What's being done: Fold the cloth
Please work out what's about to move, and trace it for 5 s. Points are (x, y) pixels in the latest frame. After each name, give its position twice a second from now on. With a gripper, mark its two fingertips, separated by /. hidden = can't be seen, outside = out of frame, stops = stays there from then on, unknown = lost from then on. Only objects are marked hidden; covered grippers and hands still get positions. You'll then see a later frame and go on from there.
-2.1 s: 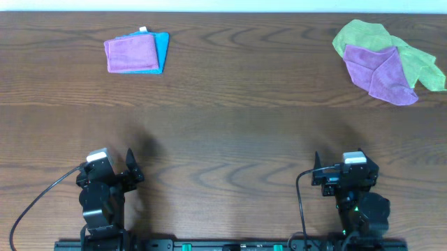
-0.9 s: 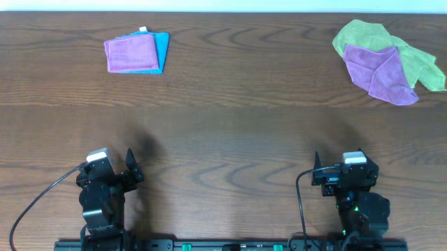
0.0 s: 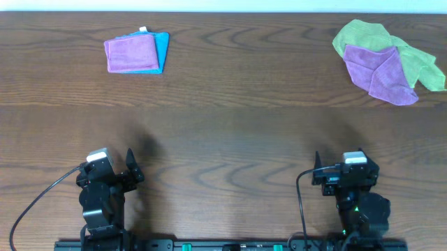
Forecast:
purple cloth: (380, 74) (380, 74) (380, 74) (380, 74) (380, 74) (380, 74) (380, 75) (375, 75) (378, 63) (370, 63) (335, 77)
robot's right gripper: (318, 153)/(357, 150) (356, 117)/(404, 124) (378, 37)/(421, 44) (388, 28)/(423, 38) (378, 65)/(407, 80) (385, 79)/(416, 96) (390, 86)/(419, 99) (394, 103)/(394, 103) (409, 54)/(409, 54) (404, 55)/(404, 55) (383, 121)/(383, 121)

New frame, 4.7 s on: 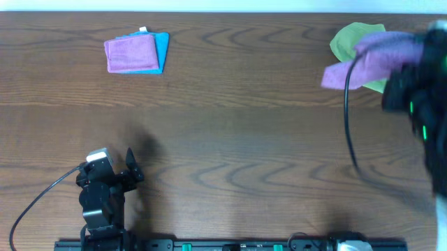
purple cloth: (374, 60) (316, 86) (252, 102) (225, 107) (225, 107) (224, 107) (224, 108) (223, 109) (225, 108) (242, 90) (266, 82)
robot's right gripper: (404, 71)/(404, 71) (359, 103)/(359, 103) (287, 94)/(325, 79) (267, 98)/(299, 86) (241, 128)/(260, 116) (241, 122)/(259, 108) (227, 116)/(242, 100) (239, 108)/(248, 98) (254, 79)/(254, 79) (269, 54)/(269, 54) (292, 56)/(292, 56)

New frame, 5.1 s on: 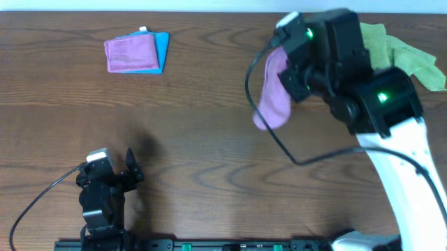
purple cloth: (276, 88) (242, 101) (306, 87) (225, 114) (244, 138) stops
robot's left gripper: (95, 157)/(129, 148) (95, 157)/(129, 148) (95, 157)/(129, 148) (95, 157)/(129, 148) (95, 157)/(129, 148) (95, 157)/(129, 148) (95, 157)/(129, 148) (98, 156)/(132, 147) (144, 151)/(169, 153) (177, 147)/(198, 158) (205, 122)/(219, 125)
robot's right gripper: (290, 66)/(290, 66) (275, 77)/(275, 77) (296, 65)/(296, 65) (282, 80)/(292, 73) (284, 90)/(320, 69) (285, 119)/(285, 119) (265, 126)/(285, 116) (266, 136)/(298, 121) (301, 190)/(338, 169) (306, 208)/(343, 188) (309, 203)/(347, 185)

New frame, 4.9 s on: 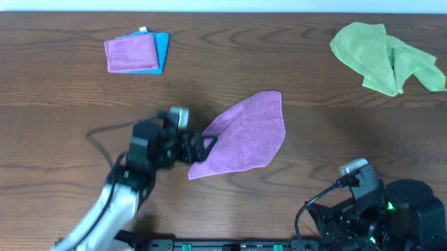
purple cloth: (244, 138) (244, 138) (244, 138) (244, 138) (244, 138) (244, 137) (245, 131) (247, 124) stops
robot's left gripper: (198, 129)/(217, 134) (218, 112)/(219, 112) (211, 133)/(212, 133) (208, 142)/(209, 142) (209, 143)/(210, 143) (211, 139)/(212, 139) (211, 129)/(212, 129) (218, 108)/(219, 109) (213, 106)/(214, 107) stops
robot's right gripper: (307, 204)/(345, 186) (321, 187)/(364, 178) (322, 175)/(366, 169) (318, 170)/(362, 165) (318, 170)/(361, 165) (317, 169)/(361, 164) (311, 168)/(354, 162) (297, 166)/(331, 161) (269, 151)/(284, 149) (263, 146)/(263, 146) (255, 149)/(255, 149)

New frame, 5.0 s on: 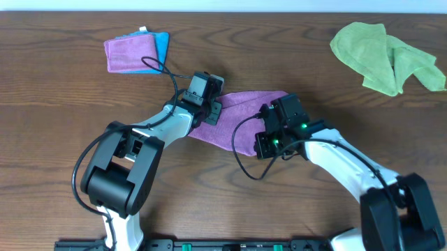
purple cloth: (247, 122) (246, 123) (244, 126) (243, 129) (242, 130) (242, 130) (242, 130) (242, 132) (242, 136) (242, 139) (247, 134)
robot's left gripper: (213, 106)/(214, 107) (214, 106)/(214, 107) (214, 104)/(215, 104) (210, 101)/(210, 101) (212, 114)/(212, 114) (219, 105)/(220, 106) (220, 108)/(220, 108) (219, 107)/(219, 107) (220, 99)/(221, 100) (211, 95)/(212, 95) (209, 96)/(209, 96)
robot's right gripper: (255, 149)/(255, 149) (253, 151)/(253, 151) (255, 159)/(255, 159) (258, 168)/(258, 168) (258, 168)/(258, 168) (258, 168)/(258, 168) (258, 168)/(258, 168) (259, 170)/(259, 170) (266, 181)/(266, 181) (277, 184)/(277, 184) (284, 171)/(285, 171)

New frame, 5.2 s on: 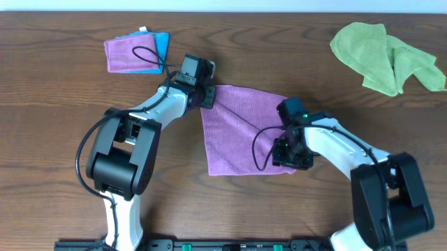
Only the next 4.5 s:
purple cloth: (249, 132) (249, 127) (246, 125) (244, 123) stops
robot's left gripper: (209, 96)/(209, 96) (206, 92)/(206, 92) (193, 73)/(219, 77) (190, 80)/(217, 83) (201, 102)/(229, 106) (219, 114)/(244, 123) (225, 122)/(249, 129) (223, 138)/(246, 144) (223, 140)/(240, 146) (218, 154)/(218, 154)
robot's right gripper: (276, 163)/(292, 166) (274, 144)/(301, 146) (282, 121)/(311, 124) (297, 117)/(325, 123) (291, 97)/(317, 101) (289, 94)/(311, 101) (282, 91)/(300, 99) (278, 92)/(293, 102) (274, 92)/(287, 103) (274, 91)/(287, 102)

